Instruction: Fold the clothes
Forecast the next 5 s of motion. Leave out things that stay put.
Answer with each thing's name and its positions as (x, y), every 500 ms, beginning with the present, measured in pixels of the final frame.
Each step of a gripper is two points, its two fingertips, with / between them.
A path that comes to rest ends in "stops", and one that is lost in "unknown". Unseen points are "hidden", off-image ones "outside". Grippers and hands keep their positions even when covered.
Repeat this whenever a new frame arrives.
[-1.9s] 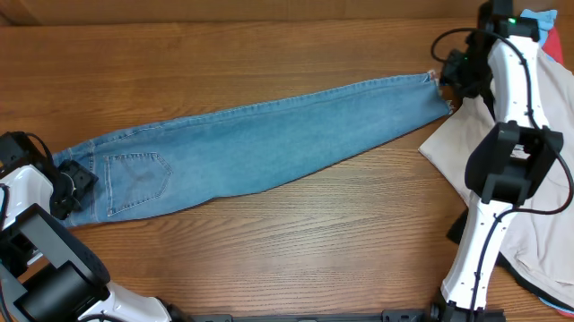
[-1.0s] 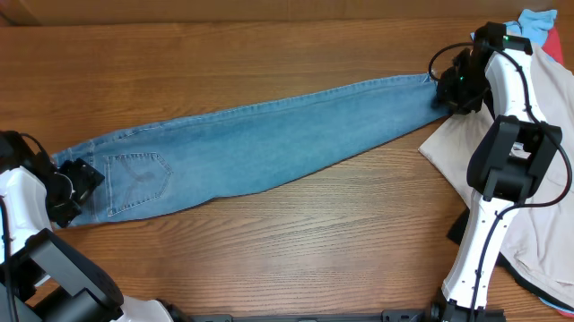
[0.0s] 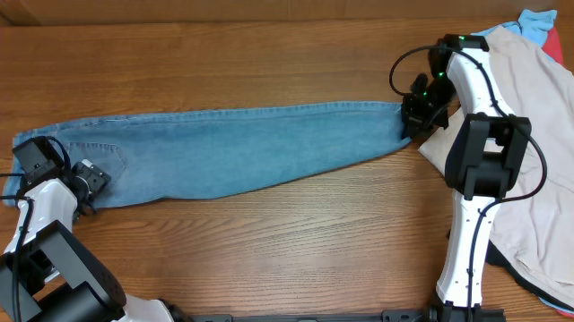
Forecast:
blue denim jeans: (205, 153) (213, 154) (222, 154) (218, 155) (205, 156) (193, 157) stops
robot's left gripper: (76, 204)/(97, 178) (100, 222)/(122, 196) (103, 220)/(125, 193) (106, 222)/(130, 191) (107, 221)/(131, 190) (108, 221)/(131, 190) (107, 221)/(131, 190) (112, 219)/(136, 185) (49, 175)/(83, 141) (48, 189)/(82, 160) (63, 187)/(90, 164)
robot's right gripper: (405, 139)/(405, 139) (420, 126)/(420, 126) (436, 109)/(437, 109) (281, 122)/(282, 122) (223, 137)/(223, 137) (215, 146)/(215, 146) (201, 159)/(216, 151) (254, 144)/(273, 139) (282, 136)/(301, 133) (284, 138)/(303, 136) (285, 141)/(304, 138)

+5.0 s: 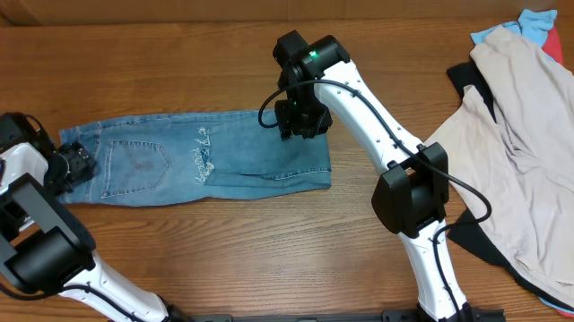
blue denim jeans: (193, 157) (193, 157) (192, 156) (187, 156) (186, 156) (149, 152) (175, 151) (202, 148) (200, 148) (203, 148) (206, 151)
robot's left gripper: (63, 187)/(90, 164) (81, 170)/(85, 167) (53, 186)/(82, 162) (56, 175)/(76, 159) (68, 164)/(69, 163) (3, 122)/(4, 121) (126, 108)/(127, 107) (158, 105)/(159, 104) (157, 105)/(158, 105) (182, 95)/(184, 94) (208, 112)/(211, 111)
robot's right gripper: (285, 141)/(304, 138) (286, 141)/(305, 138) (286, 141)/(305, 138) (286, 142)/(305, 139) (287, 143)/(306, 140) (320, 124)/(339, 125) (325, 126)/(344, 127) (313, 127)/(331, 126) (288, 156)/(302, 153) (279, 163)/(294, 159) (279, 163)/(294, 159)

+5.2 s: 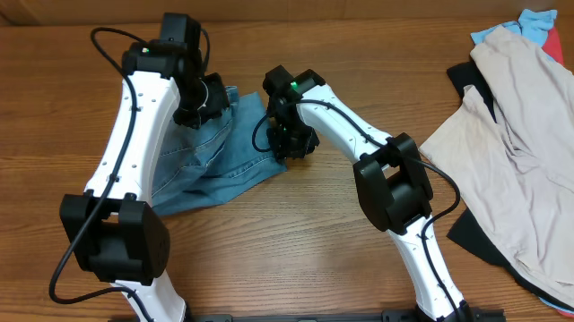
blue denim jeans: (207, 153) (208, 153) (207, 160) (207, 160) (207, 160) (207, 164) (227, 175) (236, 173) (238, 172) (222, 173) (202, 175)
robot's left gripper: (216, 113)/(219, 112) (223, 104)/(227, 102) (218, 111)/(240, 103) (170, 124)/(194, 114) (157, 120)/(181, 113) (159, 150)/(182, 143) (172, 193)/(185, 189) (162, 133)/(201, 119) (201, 117)/(233, 111) (239, 125)/(245, 125) (226, 138)/(227, 138)
robot's right gripper: (280, 163)/(294, 160) (280, 165)/(294, 162) (280, 167)/(294, 163) (292, 150)/(309, 147) (254, 158)/(269, 153) (241, 178)/(255, 172) (272, 151)/(285, 147) (281, 146)/(298, 140) (282, 146)/(299, 141) (285, 147)/(303, 142) (299, 132)/(322, 126)

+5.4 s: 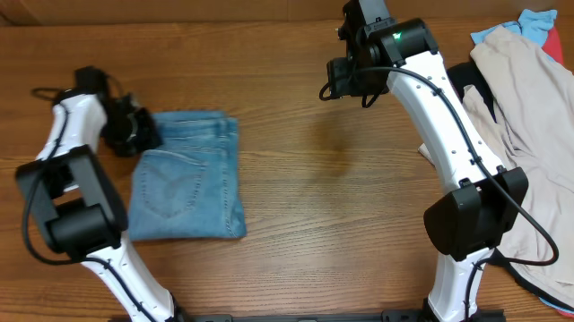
blue denim jeans: (187, 176) (134, 154) (107, 137) (100, 133) (97, 131) (80, 129) (67, 127) stops
robot's left gripper: (156, 143)/(157, 142) (90, 129)/(91, 128) (25, 104)/(62, 75) (151, 101)/(171, 92) (161, 159)/(172, 154) (116, 166)/(130, 155) (148, 114)/(183, 103) (182, 138)/(225, 132) (180, 159)/(227, 156) (145, 174)/(198, 163) (138, 192)/(189, 177)
robot's right gripper: (332, 92)/(359, 88) (331, 92)/(358, 90) (332, 95)/(358, 93) (333, 97)/(359, 94) (333, 99)/(360, 96) (333, 99)/(360, 97) (342, 78)/(383, 82) (387, 79)/(428, 91) (424, 78)/(472, 92) (421, 166)/(468, 173) (417, 198)/(464, 206)

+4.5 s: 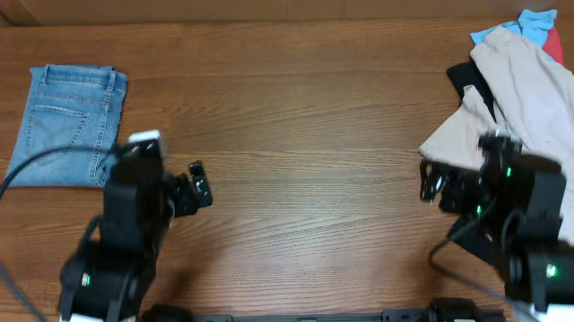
robot's left gripper: (145, 174)/(198, 163) (138, 192)/(189, 177) (138, 192)/(190, 177) (139, 192)/(190, 177) (138, 192)/(190, 177) (138, 192)/(190, 177) (138, 192)/(190, 177) (125, 207)/(177, 189) (138, 191)/(184, 181) (151, 190)/(198, 187) (151, 189)/(199, 187)
robot's right gripper: (421, 166)/(468, 173) (417, 198)/(464, 206) (417, 198)/(464, 206) (419, 182)/(467, 180) (405, 185)/(452, 177) stops

